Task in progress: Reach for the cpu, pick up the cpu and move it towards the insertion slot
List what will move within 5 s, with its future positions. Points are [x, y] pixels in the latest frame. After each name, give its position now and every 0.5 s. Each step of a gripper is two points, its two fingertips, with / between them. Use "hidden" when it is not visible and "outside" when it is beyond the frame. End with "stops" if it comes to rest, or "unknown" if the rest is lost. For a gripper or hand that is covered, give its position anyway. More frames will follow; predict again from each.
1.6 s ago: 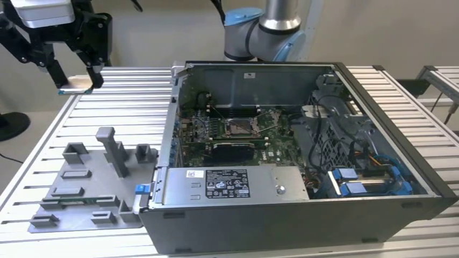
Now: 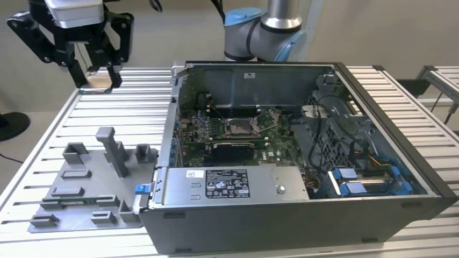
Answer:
square silver CPU chip: [96, 85] [102, 85] [107, 84] [113, 84] [118, 84] [124, 84] [129, 84] [134, 84] [139, 84] [144, 84] [149, 83]
gripper: [106, 89]/[106, 89] [111, 89]/[111, 89] [117, 89]/[117, 89] [122, 89]/[122, 89] [127, 89]/[127, 89] [132, 89]/[132, 89] [137, 89]/[137, 89] [142, 89]/[142, 89] [147, 89]/[147, 89] [152, 89]/[152, 89] [157, 89]/[157, 89]

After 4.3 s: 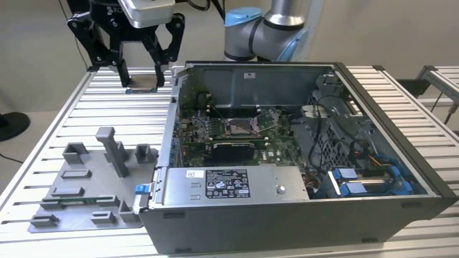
square silver CPU chip: [142, 84] [147, 83] [151, 83] [155, 83] [158, 83] [163, 83] [167, 83] [171, 83] [176, 82] [180, 82] [185, 82]
gripper: [150, 89]/[150, 89] [155, 89]/[155, 89] [159, 89]/[159, 89] [161, 89]/[161, 89] [165, 89]/[165, 89] [170, 89]/[170, 89] [175, 89]/[175, 89] [179, 89]/[179, 89] [183, 89]/[183, 89] [187, 89]/[187, 89] [190, 89]/[190, 89]

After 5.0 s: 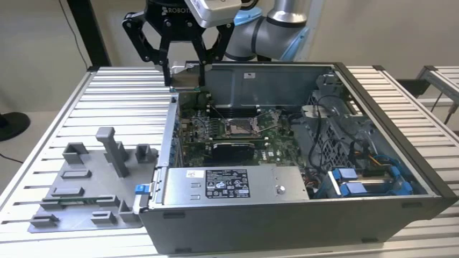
square silver CPU chip: [185, 82] [188, 82] [191, 82] [195, 82] [199, 82] [202, 82] [206, 82] [209, 82] [214, 82] [219, 82] [224, 82]
gripper: [190, 89]/[190, 89] [194, 90]/[194, 90] [198, 90]/[198, 90] [201, 90]/[201, 90] [204, 90]/[204, 90] [208, 90]/[208, 90] [211, 90]/[211, 90] [214, 90]/[214, 90] [218, 90]/[218, 90] [223, 90]/[223, 90] [227, 90]/[227, 90]

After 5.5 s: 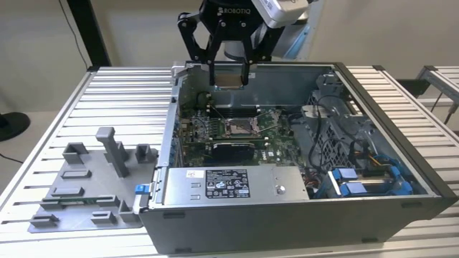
square silver CPU chip: [229, 82] [233, 82] [238, 82] [243, 81] [245, 81] [246, 81] [246, 80] [247, 79] [247, 78] stops
gripper: [232, 90]/[232, 90] [236, 90]/[236, 90] [241, 90]/[241, 90] [245, 90]/[245, 90] [248, 90]/[248, 90] [249, 90]/[249, 90] [249, 89]/[249, 89] [249, 89]/[249, 89] [250, 88]/[250, 88] stops

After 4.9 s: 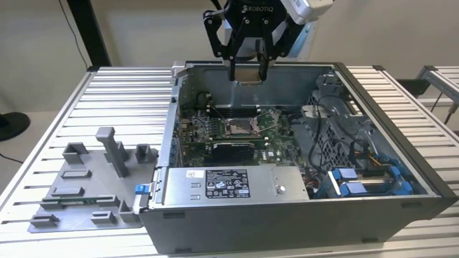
square silver CPU chip: [248, 76] [248, 75] [249, 74] [249, 73] [249, 72] [249, 71] [249, 70] stops
gripper: [251, 85]/[251, 85] [251, 84]/[251, 84] [251, 83]/[251, 83] [252, 83]/[252, 83] [252, 82]/[252, 82] [252, 81]/[252, 81] [253, 80]/[253, 80] [252, 76]/[252, 76] stops

